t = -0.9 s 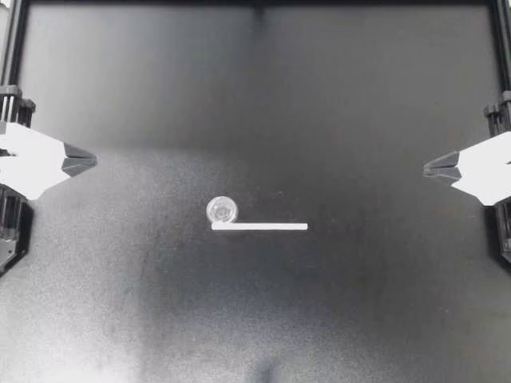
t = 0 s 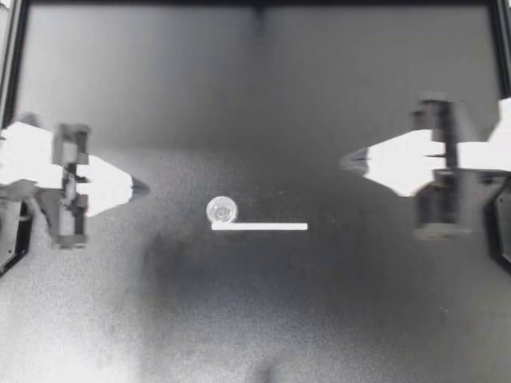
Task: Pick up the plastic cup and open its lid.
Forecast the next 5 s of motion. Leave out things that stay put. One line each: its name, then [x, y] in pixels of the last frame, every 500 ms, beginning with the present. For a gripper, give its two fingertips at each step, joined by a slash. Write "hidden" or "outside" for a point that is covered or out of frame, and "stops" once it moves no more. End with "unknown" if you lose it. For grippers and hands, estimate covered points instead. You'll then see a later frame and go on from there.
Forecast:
small clear plastic cup with lid: [222, 211] [222, 211] [222, 211] [222, 211] [222, 211] [221, 211] [220, 214] [220, 216] [221, 218] [222, 219] [234, 203]
robot's left gripper: [136, 185]/[136, 190] [153, 201]/[153, 201] [177, 186]/[177, 227] [202, 191]/[201, 231] [212, 194]/[211, 233] [214, 194]/[212, 234] [214, 196]/[213, 236] [219, 197]/[218, 236] [220, 206]/[218, 233] [221, 209]/[219, 234] [237, 189]/[235, 217]
robot's right gripper: [354, 159]/[354, 159] [295, 173]/[295, 173] [264, 183]/[264, 183] [241, 194]/[241, 194] [231, 201]/[231, 201] [231, 209]/[231, 209] [241, 214]/[241, 214] [233, 224]/[233, 224] [233, 225]/[233, 225] [245, 219]/[245, 219] [291, 192]/[291, 192]

